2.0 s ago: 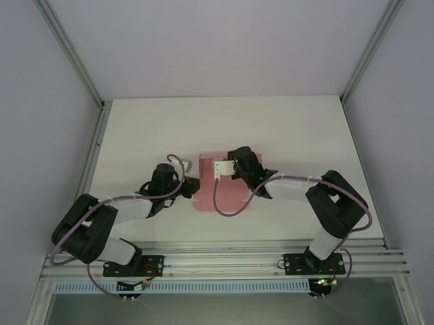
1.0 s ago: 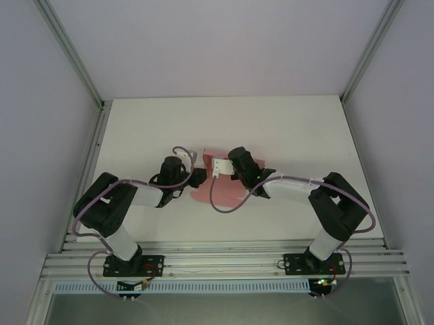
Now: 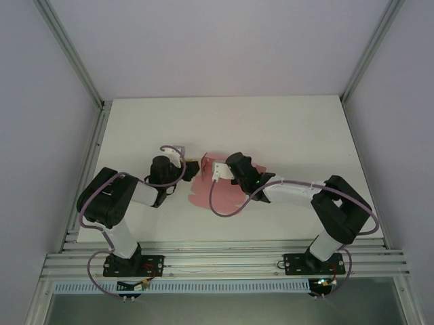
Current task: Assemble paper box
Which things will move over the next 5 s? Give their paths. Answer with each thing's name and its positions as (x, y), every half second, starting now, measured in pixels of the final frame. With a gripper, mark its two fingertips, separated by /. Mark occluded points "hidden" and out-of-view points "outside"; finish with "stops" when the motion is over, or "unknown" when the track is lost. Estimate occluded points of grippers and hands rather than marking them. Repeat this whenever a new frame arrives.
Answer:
pink paper box blank: (224, 182) (223, 184) (226, 188) (230, 196) (234, 194) (231, 181) (228, 176) (226, 175) (228, 176) (229, 173) (233, 173)
robot's left gripper: (193, 158)/(199, 159) (196, 159)/(201, 161) (199, 169)/(204, 170) (205, 176)/(209, 178) (205, 168)/(210, 170) (198, 155)/(204, 157) (197, 153)/(203, 155) (197, 159)/(203, 161) (200, 159)/(207, 163) (205, 157)/(212, 161) (208, 155)/(217, 160)
robot's right gripper: (235, 160)/(235, 159) (235, 162)/(235, 161) (238, 163)/(238, 163) (243, 167)/(243, 167) (243, 164)/(243, 164) (237, 150)/(237, 149) (235, 137)/(235, 137) (234, 149)/(234, 149) (235, 150)/(235, 150) (237, 150)/(237, 149) (240, 150)/(240, 150)

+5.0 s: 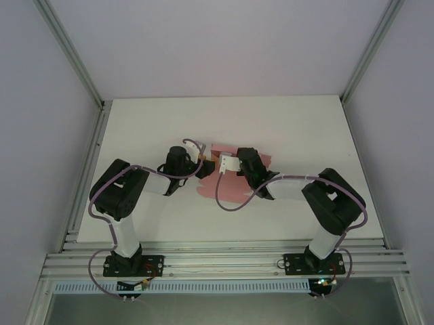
pink paper box blank: (233, 173) (233, 172) (233, 172) (233, 173) (231, 177) (227, 183) (226, 183) (225, 181) (224, 182) (223, 185) (221, 188)
robot's left gripper: (208, 155)/(217, 160) (215, 156)/(220, 161) (214, 154)/(222, 159) (214, 156)/(221, 161) (209, 162)/(217, 168) (201, 167)/(211, 173) (208, 165)/(215, 171) (211, 162)/(212, 162) (203, 161)/(213, 167) (193, 163)/(202, 166) (195, 163)/(200, 164)
robot's right gripper: (240, 150)/(240, 150) (241, 151)/(241, 150) (241, 151)/(241, 150) (241, 152)/(241, 152) (239, 158)/(239, 158) (234, 163)/(235, 163) (235, 162)/(235, 162) (237, 160)/(237, 160) (234, 161)/(234, 160) stops

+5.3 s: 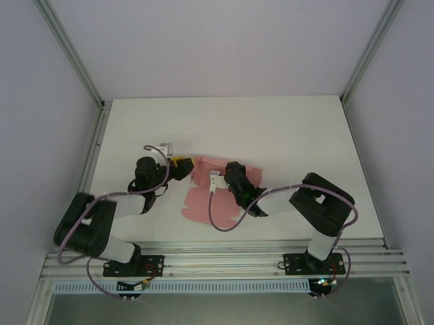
pink paper box blank: (220, 190) (222, 189) (224, 189) (225, 185) (226, 175) (225, 168) (222, 168) (222, 169) (223, 168) (225, 167) (227, 165)
robot's left gripper: (184, 154)/(193, 156) (177, 164)/(184, 162) (197, 165)/(201, 166) (200, 164)/(206, 168) (203, 165)/(208, 168) (201, 155)/(207, 158) (196, 159)/(202, 161) (176, 153)/(185, 154) (191, 159)/(198, 161) (200, 154)/(206, 156) (206, 149)/(206, 149)
robot's right gripper: (233, 163)/(233, 163) (233, 160)/(233, 160) (233, 159)/(233, 159) (233, 160)/(233, 159) (234, 158)/(233, 157) (231, 140)/(231, 140) (227, 142)/(227, 142) (228, 144)/(228, 143) (228, 144)/(228, 143) (229, 144)/(229, 144) (234, 143)/(234, 143)

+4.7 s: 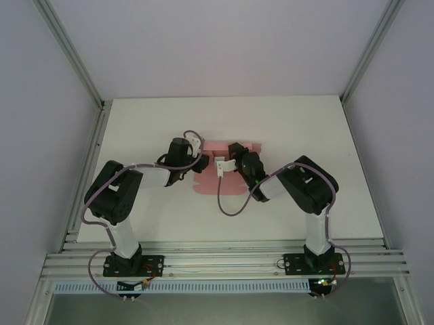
pink paper box blank: (226, 166) (228, 165) (224, 165) (227, 165) (227, 165) (226, 165) (225, 164) (227, 161) (232, 174) (235, 175) (237, 172)
robot's left gripper: (203, 151)/(208, 154) (205, 149)/(205, 149) (199, 151)/(199, 151) (202, 150)/(206, 150) (200, 151)/(208, 152) (206, 151)/(207, 151) (203, 147)/(203, 147) (212, 148)/(213, 148) (226, 151)/(226, 151) (230, 153)/(230, 153) (228, 150)/(228, 150)
robot's right gripper: (231, 144)/(231, 143) (235, 144)/(235, 143) (230, 143)/(230, 143) (233, 143)/(233, 143) (233, 144)/(233, 144) (234, 145)/(234, 144) (228, 155)/(232, 143) (258, 109)/(286, 97) (245, 135)/(265, 131) (228, 144)/(241, 135) (229, 141)/(243, 134)

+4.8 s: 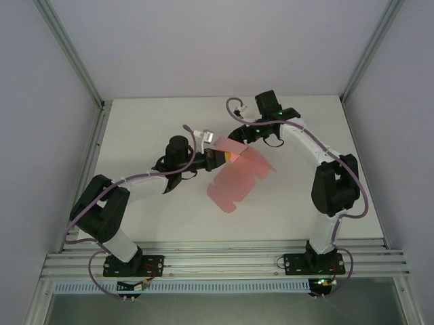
pink paper box blank: (237, 173) (236, 171) (237, 169) (238, 167) (237, 165) (233, 162) (230, 159) (228, 158) (224, 154) (220, 155) (219, 155)
robot's left gripper: (230, 150)/(230, 150) (228, 149)/(229, 149) (228, 149)/(229, 149) (221, 156)/(222, 157) (217, 142)/(218, 142) (209, 146)/(210, 146) (211, 145)/(212, 146) (214, 144)/(214, 144) (213, 139)/(215, 139) (216, 136)/(220, 137) (209, 131)/(218, 134)
robot's right gripper: (229, 142)/(241, 134) (229, 141)/(243, 137) (227, 142)/(240, 140) (225, 152)/(239, 151) (248, 142)/(267, 140) (267, 138)/(289, 124) (256, 141)/(269, 126) (249, 138)/(249, 137) (247, 139)/(247, 138) (242, 145)/(243, 144) (244, 144)/(244, 144)

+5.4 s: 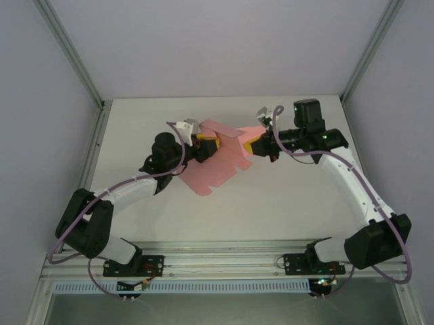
pink paper box blank: (218, 155) (220, 155) (220, 148) (218, 150) (216, 154) (215, 153) (213, 159) (211, 166) (210, 164) (207, 157) (205, 149)
robot's left gripper: (212, 132)/(220, 137) (212, 134)/(213, 134) (206, 128)/(207, 128) (206, 132)/(209, 132) (201, 135)/(207, 135) (203, 133)/(204, 133) (197, 141)/(197, 142) (200, 144)/(201, 145) (200, 146)/(201, 146) (196, 143)/(197, 143) (188, 137)/(189, 137)
robot's right gripper: (245, 145)/(245, 144) (247, 143)/(247, 142) (247, 131)/(247, 130) (245, 134)/(245, 134) (240, 141)/(241, 141) (240, 145)/(247, 136) (249, 128)/(269, 108) (237, 151)/(244, 126) (225, 150)/(234, 126) (221, 127)/(239, 105) (244, 120)/(270, 101)

